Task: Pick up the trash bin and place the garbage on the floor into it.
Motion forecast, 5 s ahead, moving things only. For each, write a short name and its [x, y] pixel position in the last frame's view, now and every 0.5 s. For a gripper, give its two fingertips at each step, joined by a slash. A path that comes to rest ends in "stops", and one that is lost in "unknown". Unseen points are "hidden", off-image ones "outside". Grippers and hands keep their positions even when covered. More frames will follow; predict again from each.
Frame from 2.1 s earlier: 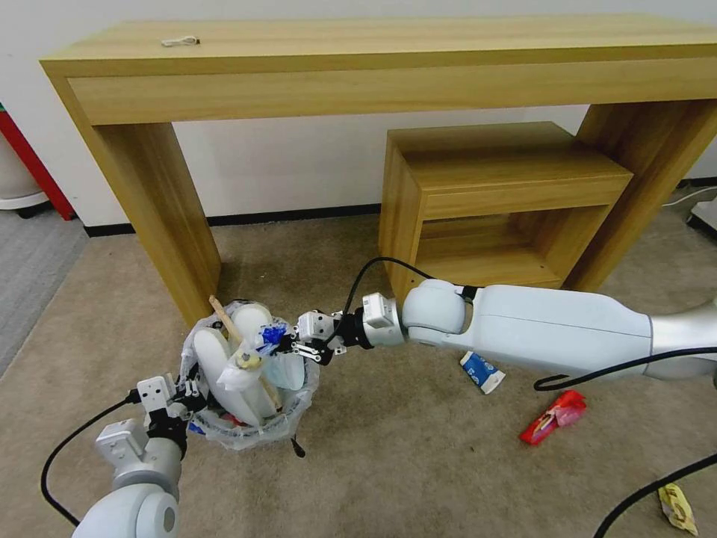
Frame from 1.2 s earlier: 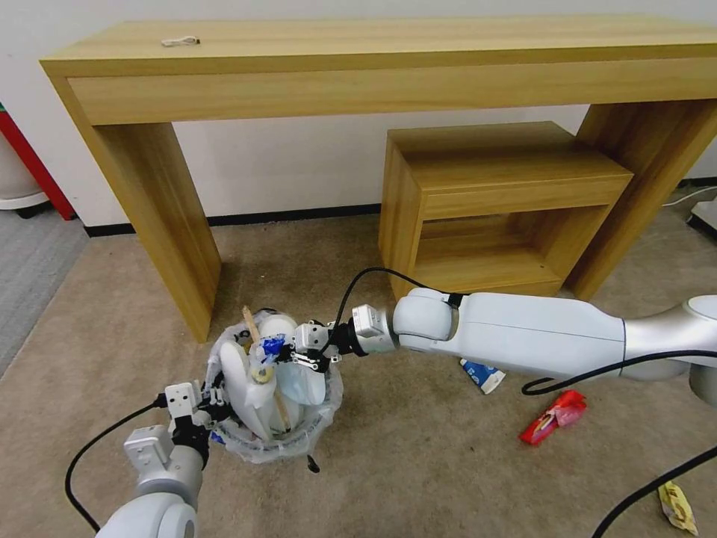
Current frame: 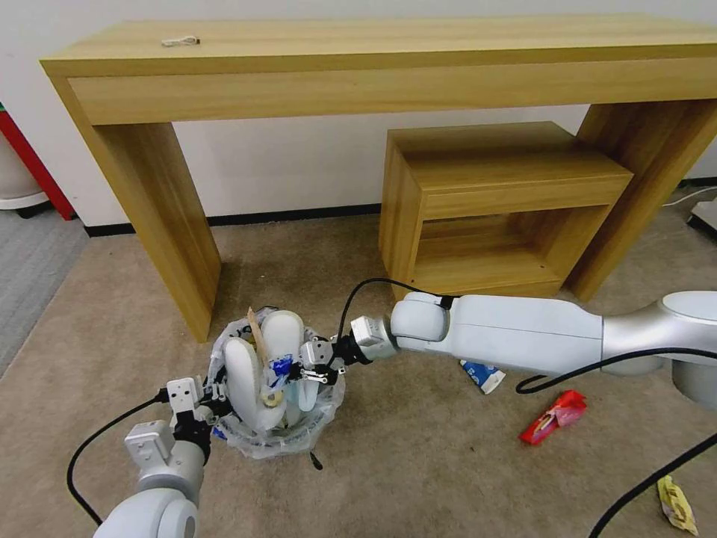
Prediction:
trash bin with plastic liner: [276, 383] [282, 383] [282, 386] [280, 390] [279, 393] [272, 400] [264, 402] [271, 403] [277, 392] stops
clear plastic wrapper with blue print: [274, 378] [275, 385] [277, 389] [280, 393] [285, 401] [278, 405] [272, 407] [277, 408] [282, 400] stops
robot's left gripper: [224, 370]/[225, 370] [228, 369]/[230, 369] [230, 372]/[231, 371] [228, 377]/[230, 377] [228, 381]/[230, 380] [221, 385]/[223, 385] [213, 388]/[214, 388] [220, 386]/[222, 386] [227, 375]/[229, 375] stops
robot's right gripper: [281, 379]/[281, 379] [279, 382]/[279, 383] [281, 366]/[286, 395] [278, 346]/[287, 398] [281, 328]/[286, 381] [295, 268]/[281, 318] [398, 217]/[362, 243] [488, 249]/[446, 260] [515, 265]/[471, 271] [523, 267]/[478, 272] [520, 271]/[476, 277]

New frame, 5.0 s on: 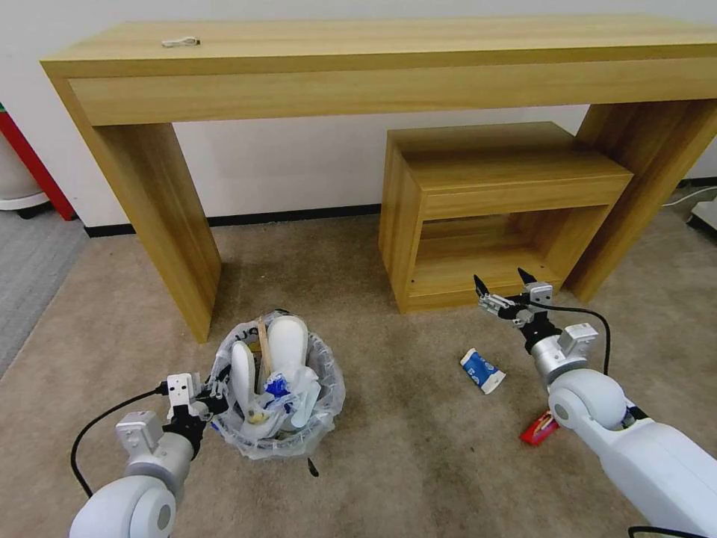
water bottle with green label: hidden hidden hidden [630, 536] [613, 534] [597, 529] [586, 522] [586, 522] [585, 521] [571, 509] [556, 498]
red snack wrapper: [555, 417] [550, 414] [534, 406] [516, 395] [498, 385] [481, 378] [469, 373] [469, 373] [468, 373] [453, 369] [438, 364]

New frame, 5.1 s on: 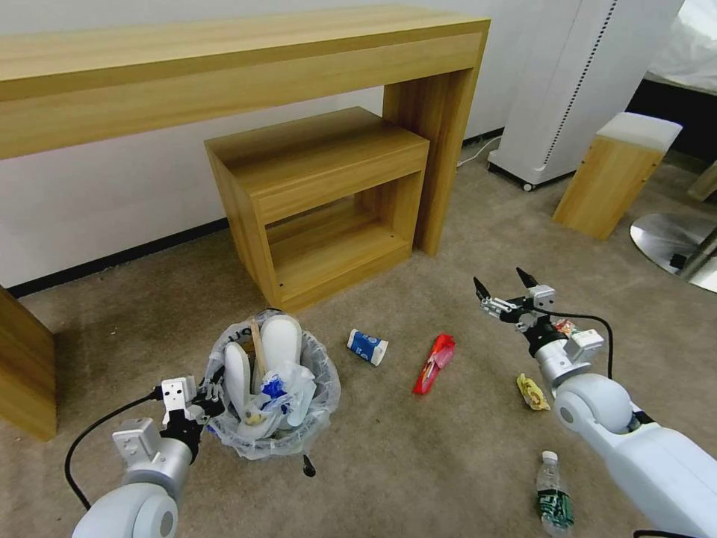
water bottle with green label: [553, 495] [553, 495] [553, 495] [553, 495] [553, 495] [553, 495] [556, 490] [561, 475] [518, 380] [466, 314] [423, 321]
robot's left gripper: [222, 371]/[223, 370] [220, 371]/[222, 370] [220, 373]/[221, 373] [220, 375]/[221, 374] [220, 373]/[221, 373] [217, 374]/[219, 374] [217, 372]/[219, 372] [217, 371]/[219, 370] [217, 372]/[219, 372] [220, 374]/[221, 374] [240, 371]/[242, 371]
robot's right gripper: [518, 270]/[475, 280] [527, 268]/[483, 279] [538, 294]/[496, 307] [571, 354]/[524, 358] [583, 449]/[533, 448] [586, 495]/[534, 487] [588, 498]/[542, 489] [573, 491]/[555, 488] [524, 367]/[520, 368] [440, 294]/[436, 297] [394, 305]/[391, 310]

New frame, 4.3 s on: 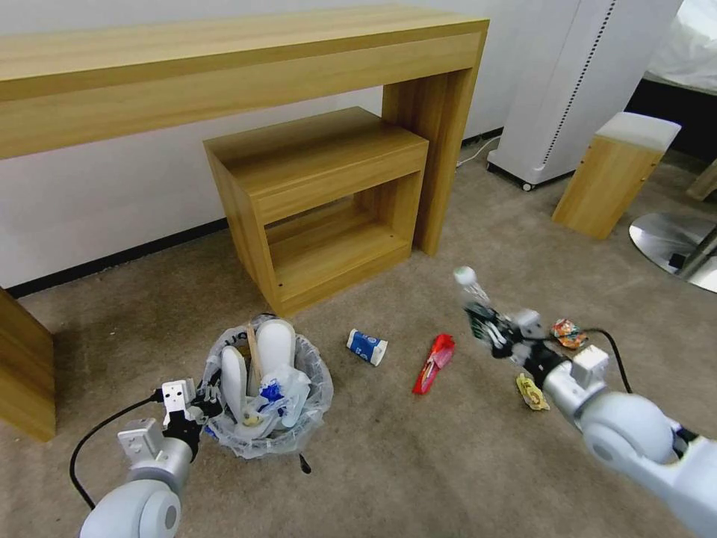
trash bin with plastic liner: [268, 388] [278, 387] [289, 386] [292, 388] [289, 393] [286, 395] [286, 391] stops
clear plastic wrapper with blue print: [277, 398] [287, 398] [298, 399] [301, 401] [299, 406] [296, 407] [295, 407] [292, 410] [291, 412] [292, 415] [294, 423]
water bottle with green label: [484, 312] [440, 318] [396, 325] [360, 332] [329, 341] [315, 344] [311, 355] [292, 372] [294, 378] [294, 375] [283, 390]
robot's left gripper: [219, 374]/[220, 374] [237, 372]/[238, 371] [244, 369]/[246, 369] [247, 368]/[248, 368] [248, 370]/[249, 370] [244, 370]/[245, 370] [242, 364]/[243, 364] [245, 359]/[247, 359] [248, 357]/[249, 357] [248, 359]/[249, 360] [247, 363]/[249, 363]
robot's right gripper: [477, 309]/[473, 311] [404, 303]/[400, 307] [380, 320]/[377, 324] [359, 330]/[356, 334] [312, 340]/[309, 344] [308, 344]/[305, 348] [311, 352]/[309, 356] [285, 375]/[283, 378] [291, 376]/[289, 379] [289, 367]/[270, 392] [293, 355]/[263, 395]

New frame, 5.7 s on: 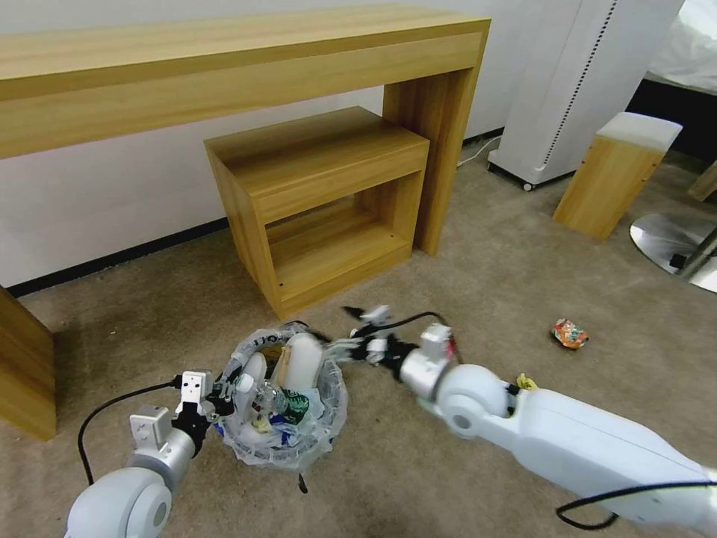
trash bin with plastic liner: [281, 397] [281, 396] [280, 396] [280, 397] [281, 396] [282, 393] [283, 390] stops
red snack wrapper: [435, 363] [435, 363] [435, 363] [435, 363] [435, 363] [435, 363] [435, 363] [435, 363] [437, 363] [442, 364] [438, 343]
robot's right gripper: [330, 310]/[294, 336] [431, 294]/[394, 305] [459, 317]/[421, 325] [479, 356]/[442, 350] [480, 367]/[444, 359] [457, 370]/[423, 363] [446, 377]/[412, 370] [448, 379]/[418, 374] [438, 378]/[421, 375] [439, 383]/[435, 383] [451, 374]/[451, 374]

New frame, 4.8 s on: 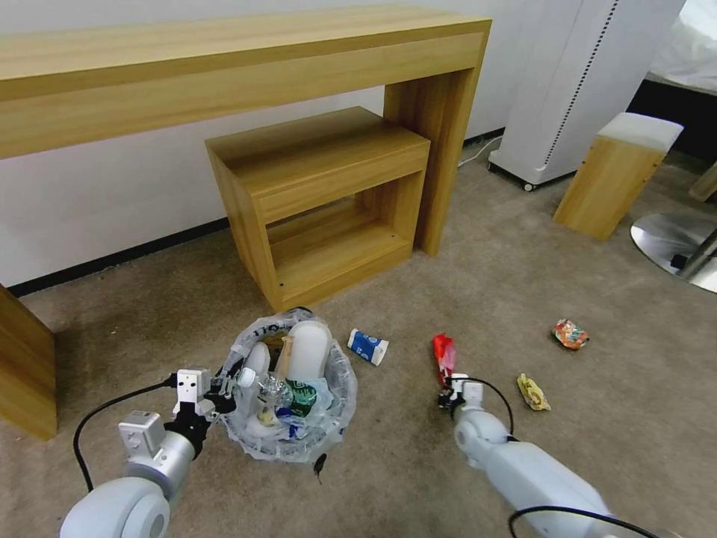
trash bin with plastic liner: [289, 386] [283, 391] [285, 390] [286, 388] [288, 384] [287, 384] [286, 384] [282, 398] stops
clear plastic wrapper with blue print: [290, 416] [286, 420] [287, 419] [288, 415] [290, 412] [289, 413] [287, 415] [282, 426] stops
water bottle with green label: [282, 391] [278, 396] [280, 395] [280, 390] [283, 388] [283, 389] [280, 391] [275, 403] stops
red snack wrapper: [446, 365] [427, 310] [334, 251] [283, 304] [299, 326] [292, 341] [287, 351] [286, 368] stops
robot's left gripper: [241, 362]/[243, 362] [238, 368]/[240, 368] [240, 367]/[241, 367] [238, 362]/[240, 362] [241, 359]/[243, 359] [241, 356]/[243, 356] [239, 360]/[241, 360] [239, 372]/[240, 372] stops
robot's right gripper: [447, 387]/[446, 387] [429, 336]/[429, 336] [354, 287]/[354, 287] [310, 337]/[310, 337] [322, 358]/[321, 358] [315, 373]/[315, 373] [325, 362]/[309, 380] [340, 335]/[306, 368] [393, 275]/[356, 291] [489, 268]/[448, 271] [547, 272]/[502, 271]

